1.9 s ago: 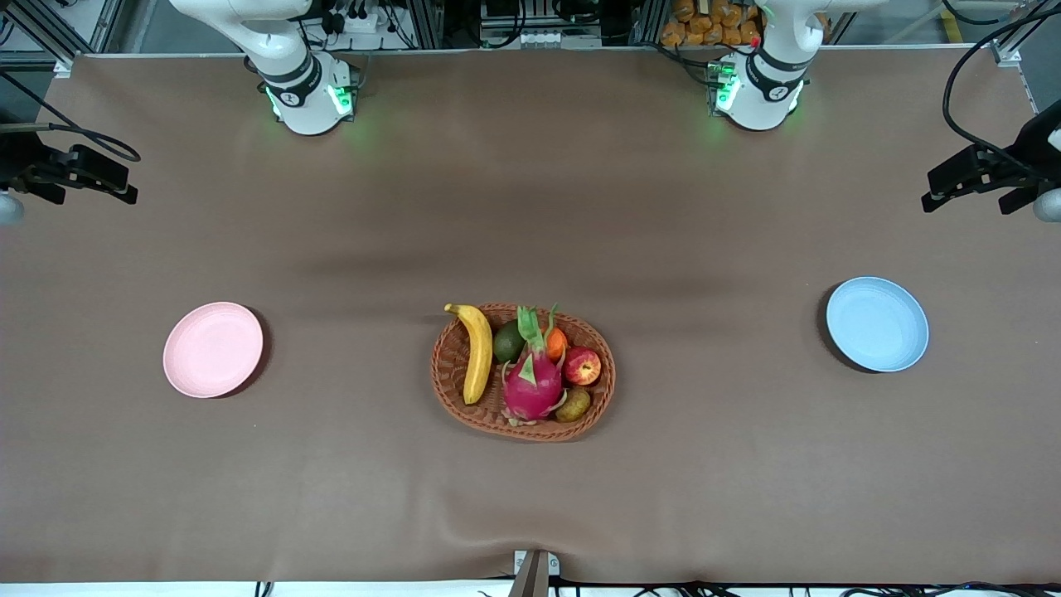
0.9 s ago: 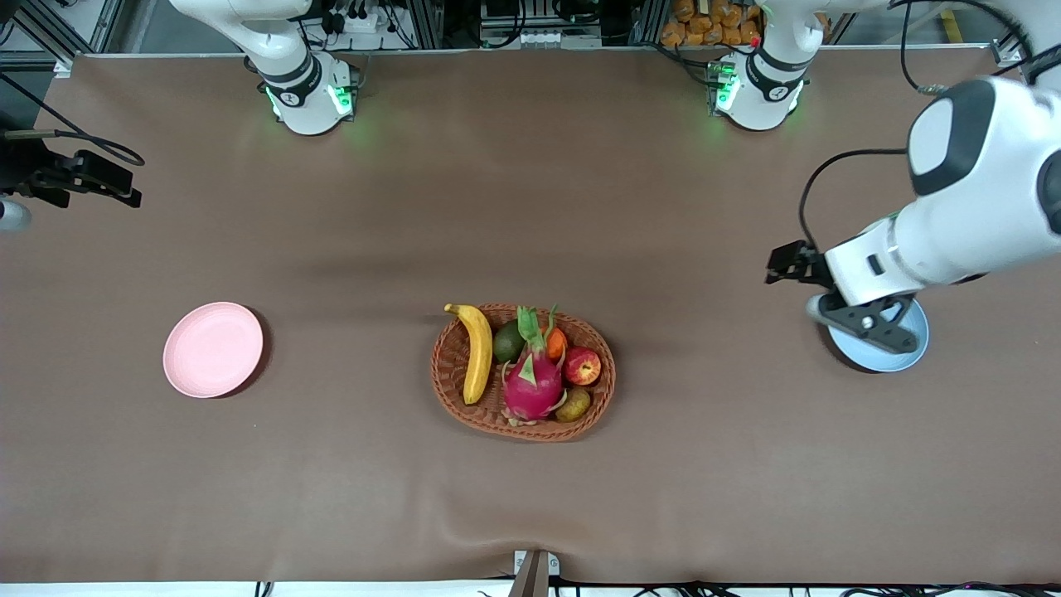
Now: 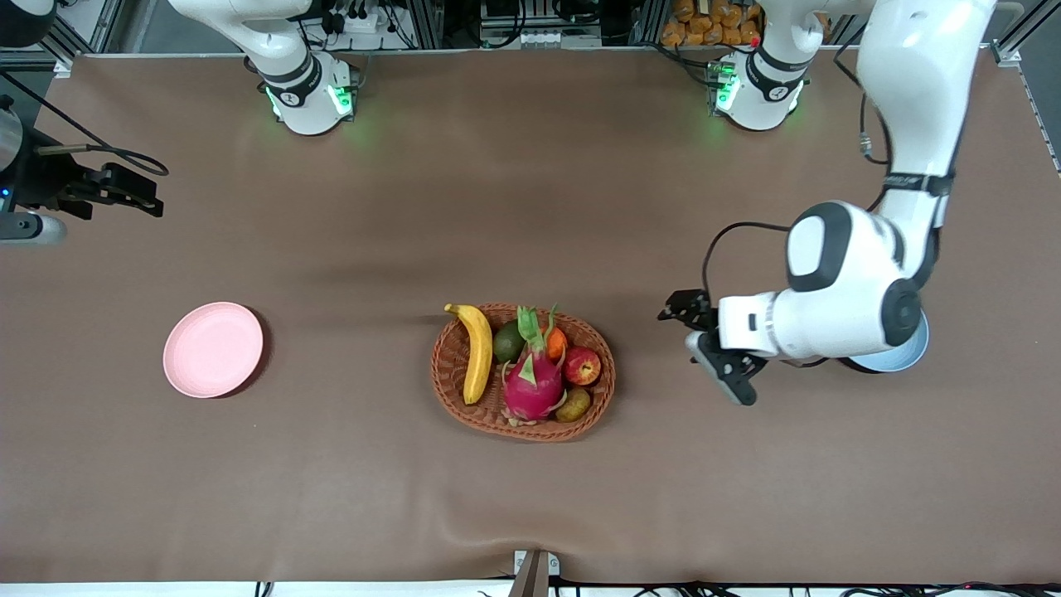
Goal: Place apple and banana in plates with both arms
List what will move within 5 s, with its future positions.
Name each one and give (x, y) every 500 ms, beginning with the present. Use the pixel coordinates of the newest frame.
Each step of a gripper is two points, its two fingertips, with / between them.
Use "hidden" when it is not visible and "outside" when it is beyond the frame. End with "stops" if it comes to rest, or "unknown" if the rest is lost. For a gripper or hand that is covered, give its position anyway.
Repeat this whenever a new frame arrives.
red apple: (582, 366) (582, 366) (582, 366) (582, 366) (582, 366) (582, 366) (582, 366) (578, 363) (573, 359) (572, 355) (634, 355)
robot's left gripper: (662, 316)/(694, 355) (616, 331)/(646, 368) (594, 338)/(622, 374) (578, 337)/(603, 377) (575, 341)/(598, 381) (571, 341)/(595, 380) (570, 344)/(593, 382) (569, 349)/(589, 380) (564, 352)/(583, 381) (562, 336)/(581, 368) (595, 331)/(617, 361)
robot's right gripper: (93, 213)/(158, 210) (98, 216)/(164, 213) (117, 235)/(181, 231) (127, 244)/(190, 239) (133, 244)/(196, 238) (146, 244)/(209, 237) (166, 250)/(225, 241) (178, 254)/(238, 243) (225, 287)/(283, 272) (293, 310)/(347, 293) (353, 319)/(400, 304)

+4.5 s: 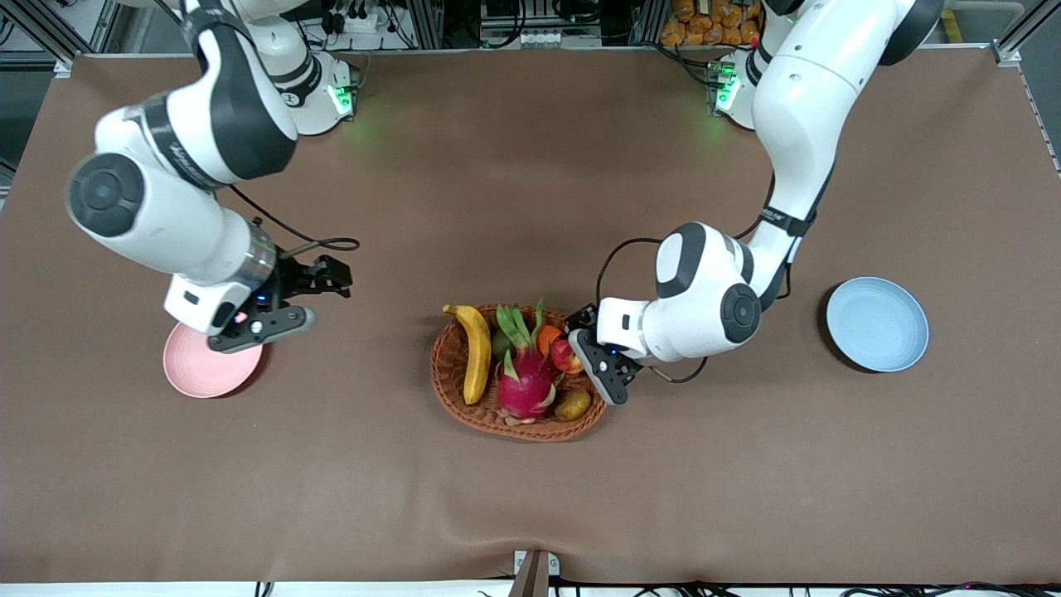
red apple: (569, 355) (631, 355) (693, 355) (772, 353) (858, 337) (889, 313) (887, 314) (882, 316) (877, 307) stops
yellow banana: (476, 350) (476, 350) (476, 350) (476, 350) (476, 350) (478, 354) (482, 359) (481, 360) (479, 363) (437, 361) (300, 376)
robot's left gripper: (562, 337)/(581, 368) (593, 331)/(614, 361) (656, 336)/(687, 360) (763, 347)/(799, 364) (846, 323)/(885, 332) (881, 307)/(919, 312) (872, 315)/(908, 319) (868, 314)/(907, 320) (874, 316)/(923, 325) (903, 333)/(958, 347) (911, 337)/(970, 353)
robot's right gripper: (290, 310)/(345, 292) (348, 318)/(396, 302) (406, 332)/(450, 320) (432, 319)/(476, 310) (441, 323)/(485, 318) (451, 323)/(483, 319) (462, 319)/(485, 316) (471, 319)/(483, 317) (469, 321)/(481, 319) (428, 311)/(441, 309) (291, 329)/(305, 330)

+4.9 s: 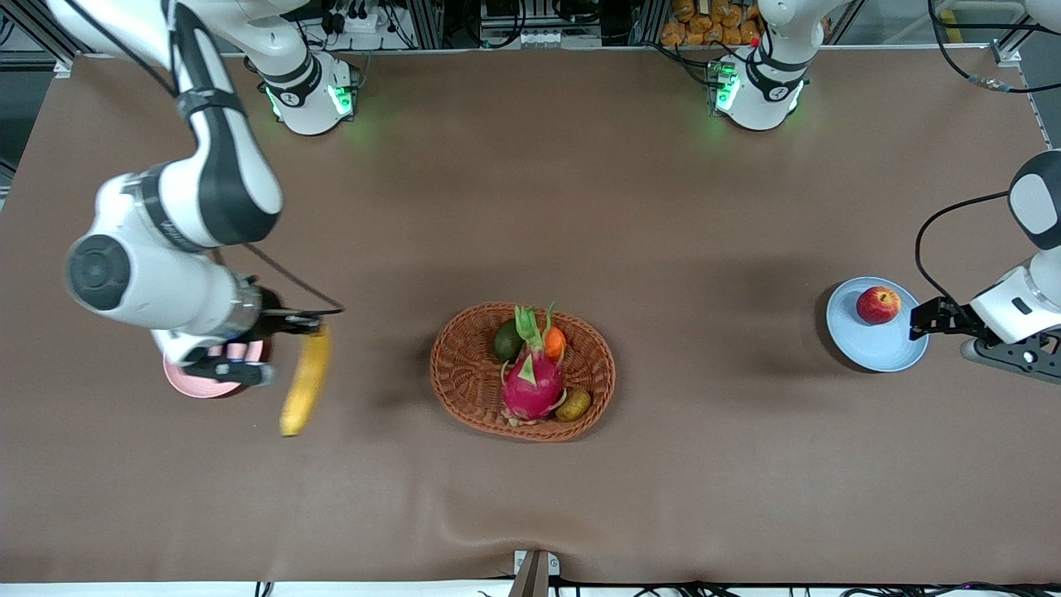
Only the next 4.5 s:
yellow banana: (307, 378) (254, 364) (210, 350) (225, 346) stops
robot's left gripper: (915, 337)/(974, 353) (883, 332)/(939, 348) (900, 323)/(961, 336) (919, 271)/(983, 274) (946, 201)/(1015, 197) (948, 212)/(1020, 207) stops
robot's right gripper: (308, 328)/(322, 329) (219, 324)/(232, 326) (199, 306)/(212, 307) (184, 309)/(214, 310) (154, 300)/(204, 301) (90, 232)/(149, 233) (41, 192)/(106, 199) (54, 196)/(118, 202) stops

